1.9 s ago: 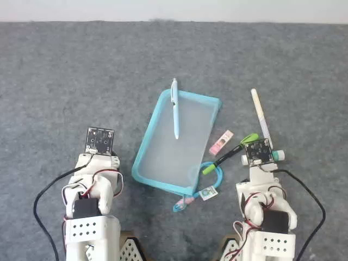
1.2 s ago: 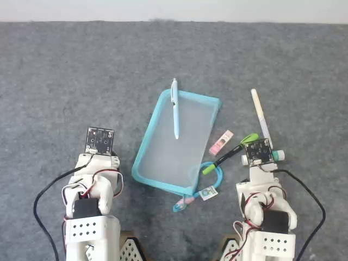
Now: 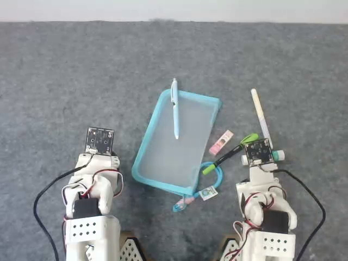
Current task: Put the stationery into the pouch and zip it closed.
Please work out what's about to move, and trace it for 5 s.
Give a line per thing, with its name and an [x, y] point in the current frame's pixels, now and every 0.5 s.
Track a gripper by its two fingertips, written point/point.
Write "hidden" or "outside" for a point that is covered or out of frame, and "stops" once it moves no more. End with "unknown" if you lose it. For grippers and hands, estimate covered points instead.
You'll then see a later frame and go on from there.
left gripper: [104, 155]/[110, 155] [104, 155]/[110, 155] [105, 155]/[110, 155] [105, 154]/[110, 154] [94, 145]/[100, 144] [83, 139]/[88, 138] [72, 141]/[78, 140] [60, 143]/[65, 141] [49, 145]/[54, 142] [51, 144]/[56, 142] [52, 145]/[57, 143]
right gripper: [251, 177]/[256, 176] [251, 177]/[256, 176] [251, 177]/[256, 176] [245, 177]/[250, 176] [238, 172]/[243, 170] [235, 163]/[241, 160] [219, 161]/[225, 157] [196, 164]/[202, 159] [177, 168]/[183, 162] [175, 164]/[183, 156] [177, 120]/[191, 112]

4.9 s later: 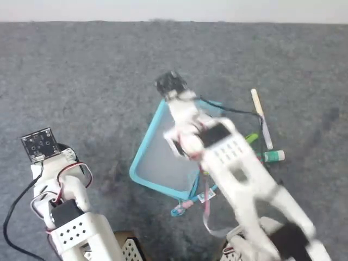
blue-edged mesh zipper pouch: [177, 145] [177, 145] [177, 146] [177, 146] [177, 146] [177, 146] [175, 141] [173, 136] [171, 132] stops
light blue pen: hidden hidden [210, 115] [254, 115] [275, 128] [276, 135] stops
left gripper: [52, 145]/[57, 143] [53, 145]/[58, 142] [54, 144]/[59, 142] [55, 144]/[60, 141] [55, 144]/[60, 141] [55, 144]/[60, 141] [55, 144]/[60, 141] [55, 144]/[60, 141] [56, 143]/[61, 141] [59, 141]/[64, 139] [64, 141]/[70, 140]
right gripper: [174, 121]/[189, 112] [188, 117]/[199, 112] [201, 114]/[209, 112] [251, 112]/[258, 112] [272, 119]/[279, 119] [226, 130]/[240, 126] [207, 126]/[221, 121] [199, 118]/[211, 114] [192, 110]/[203, 106] [187, 117]/[200, 112] [181, 175]/[191, 165]

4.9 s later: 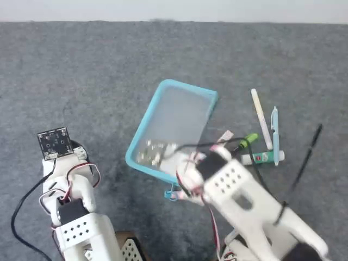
blue-edged mesh zipper pouch: [171, 132] [173, 128] [174, 125] [180, 114] [185, 106] [185, 106] [185, 106] [185, 105] [184, 110] [182, 115] [182, 115]
light blue pen: [276, 135] [278, 135] [281, 134] hidden [283, 133] stops
pink eraser: [221, 142] hidden hidden [240, 131] hidden hidden hidden hidden hidden hidden [240, 131]
green and black marker: [231, 154] [237, 148] [244, 143] [249, 141] [254, 144] stops
cream white pen: [262, 119] [266, 118] [270, 116] hidden [272, 115] stops
left gripper: [64, 141]/[70, 140] [64, 141]/[70, 140] [64, 141]/[70, 140] [64, 141]/[70, 140] [64, 141]/[70, 140] [64, 141]/[70, 140] [65, 141]/[70, 139] [66, 140]/[71, 139] [68, 143]/[74, 141] [72, 146]/[77, 144] [72, 146]/[77, 144]
right gripper: [178, 177]/[189, 167] [190, 167]/[201, 159] [202, 157]/[213, 151] [224, 144]/[236, 141] [229, 140]/[242, 137] [216, 146]/[229, 141] [211, 149]/[224, 143] [211, 149]/[222, 144] [212, 156]/[224, 151] [214, 164]/[227, 159] [217, 167]/[225, 164]

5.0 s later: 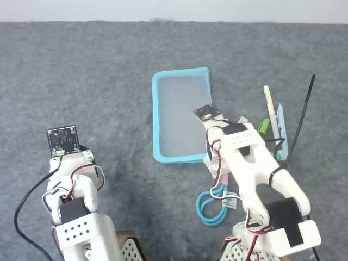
blue-edged mesh zipper pouch: [182, 115] [181, 112] [179, 109] [170, 100] [152, 97] [147, 112] [151, 114] [147, 114] [145, 112] [153, 107] [176, 109]
left gripper: [72, 146]/[77, 144] [83, 132]/[97, 131] [94, 118]/[118, 117] [123, 117]/[147, 120] [127, 123]/[149, 127] [103, 125]/[126, 127] [116, 133]/[139, 144] [135, 134]/[165, 152] [132, 131]/[161, 145] [126, 127]/[155, 138] [118, 125]/[147, 133]
right gripper: [217, 167]/[225, 164] [214, 155]/[221, 152] [211, 143]/[217, 139] [195, 131]/[202, 127] [169, 133]/[176, 128] [166, 151]/[172, 147] [177, 150]/[183, 146] [171, 148]/[177, 143] [172, 150]/[178, 145] [180, 152]/[186, 147] [190, 151]/[196, 147]

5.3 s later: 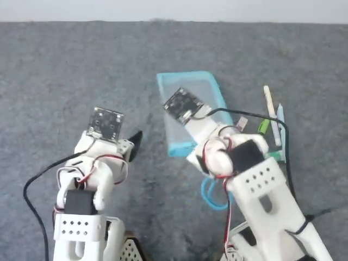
blue-edged mesh zipper pouch: [193, 113] [195, 115] [192, 118] [191, 115] [189, 114] [198, 128] [167, 114] [149, 109] [144, 108] stops
left gripper: [113, 125]/[142, 130] [136, 130]/[168, 145] [134, 130]/[166, 146] [137, 135]/[170, 151] [132, 128]/[164, 139] [139, 138]/[156, 145] [119, 129]/[126, 130] [107, 126]/[112, 126] [104, 128]/[110, 128] stops
right gripper: [196, 150]/[202, 146] [191, 153]/[197, 148] [191, 153]/[197, 148] [187, 143]/[193, 138] [182, 148]/[188, 143] [176, 165]/[182, 159] [191, 153]/[197, 148] [199, 148]/[209, 140] [243, 133]/[259, 129] [269, 122]/[286, 123] [278, 123]/[290, 125]

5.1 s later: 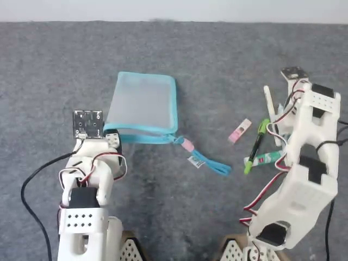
blue-edged mesh zipper pouch: [144, 108] [144, 108] [144, 108] [144, 108] [144, 108] [145, 108] [152, 107] stops
light blue pen: [283, 133] [296, 130] [310, 128] [322, 136] [313, 159] [313, 158] [300, 148] [210, 153] [189, 162] [183, 148] [182, 157]
left gripper: [104, 129]/[109, 129] [104, 130]/[110, 130] [104, 131]/[110, 131] [104, 131]/[110, 131] [104, 131]/[110, 131] [107, 131]/[112, 131] [119, 131]/[124, 132] stops
right gripper: [279, 124]/[290, 126] [293, 124]/[303, 126] [307, 124]/[315, 127] [320, 134]/[327, 137] [310, 159]/[319, 163] [309, 167]/[316, 171] [299, 158]/[306, 159] [215, 165]/[221, 161] [194, 170]/[200, 164] [183, 152]/[188, 147] [188, 165]/[194, 160]

